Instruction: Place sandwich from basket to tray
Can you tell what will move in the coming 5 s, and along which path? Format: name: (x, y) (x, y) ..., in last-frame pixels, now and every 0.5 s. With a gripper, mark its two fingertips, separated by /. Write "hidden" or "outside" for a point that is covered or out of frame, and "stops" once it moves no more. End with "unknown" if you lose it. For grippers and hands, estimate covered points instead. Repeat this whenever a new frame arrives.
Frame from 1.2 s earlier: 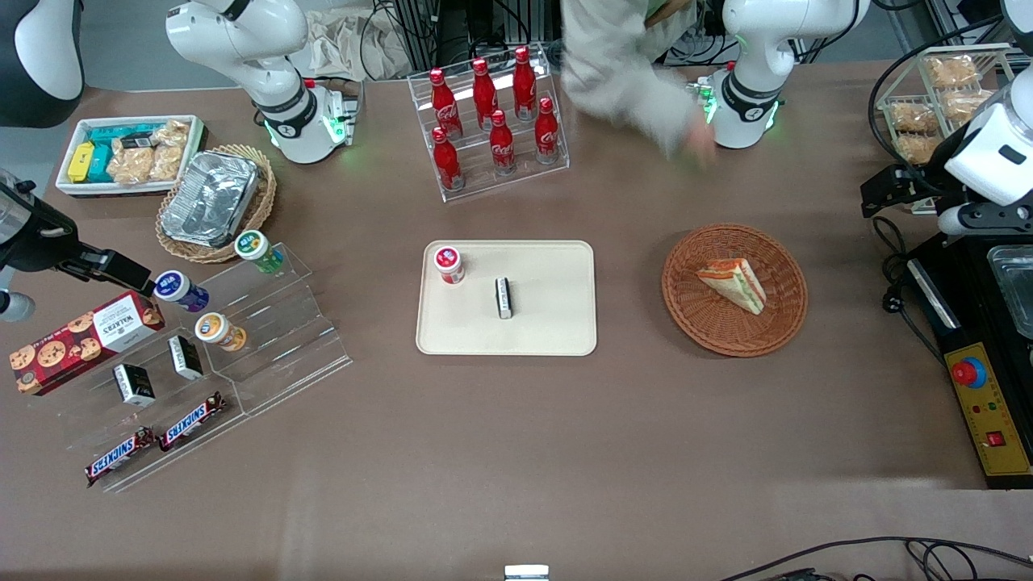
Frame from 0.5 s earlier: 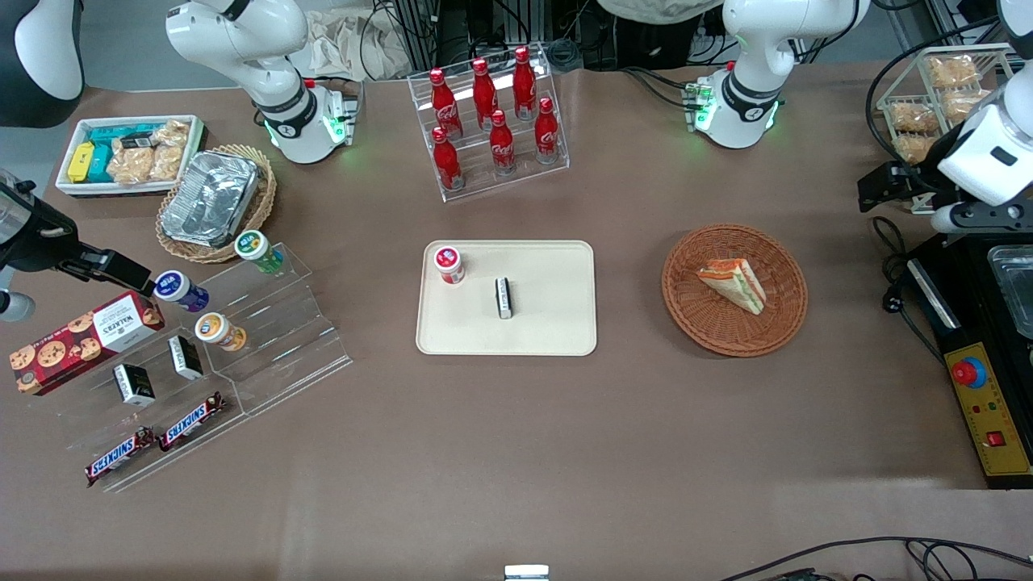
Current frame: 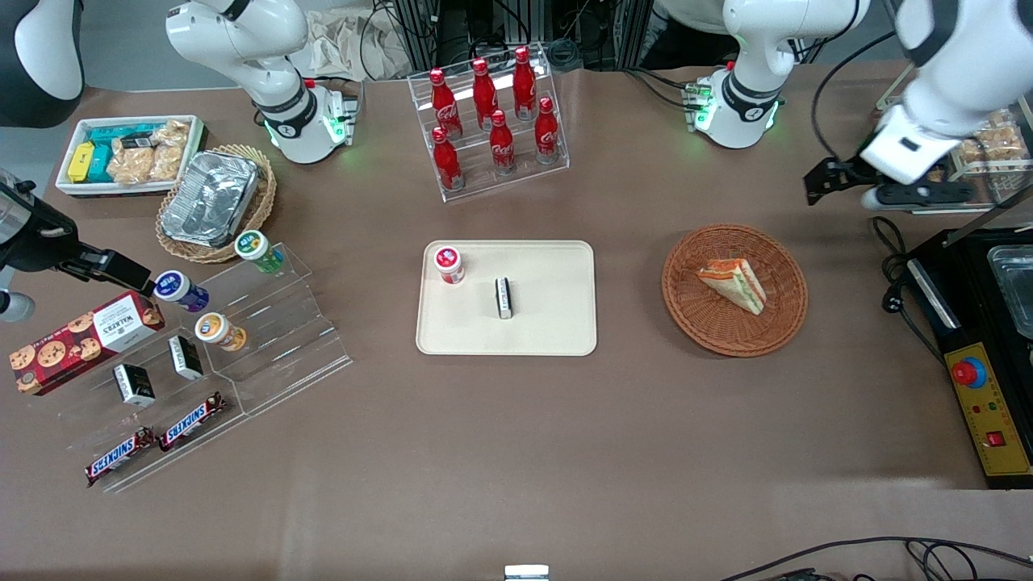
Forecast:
wrapped triangular sandwich: (734, 284) (734, 284) (734, 284) (734, 284) (734, 284) (746, 276) (779, 253) (806, 235) (833, 218) (776, 221) (688, 235)
gripper: (812, 200)/(867, 197) (763, 228)/(802, 205) (740, 281)/(765, 249) (724, 289)/(747, 257) (724, 290)/(745, 262) (732, 286)/(739, 276) (776, 248)/(783, 241) (819, 213)/(828, 206) (831, 204)/(841, 199) (776, 197)/(788, 193) (678, 201)/(690, 200)

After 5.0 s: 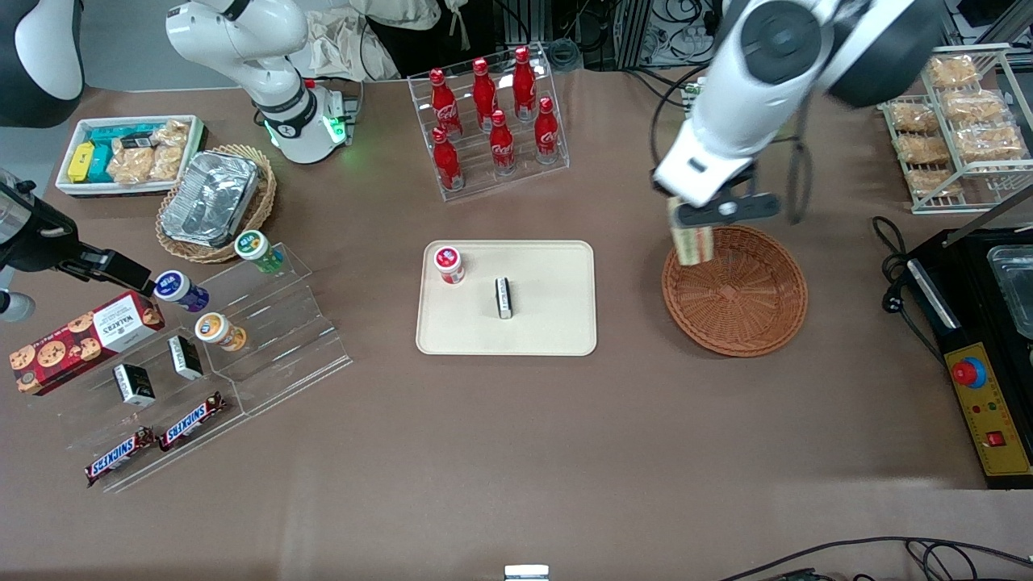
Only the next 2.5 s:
wrapped triangular sandwich: (691, 234) (608, 273) (580, 294) (564, 307) stops
gripper: (682, 200)/(694, 198) (601, 240)/(611, 240) (561, 273)/(570, 273) (558, 285)/(567, 285) (555, 289)/(588, 289) (624, 271)/(675, 269)

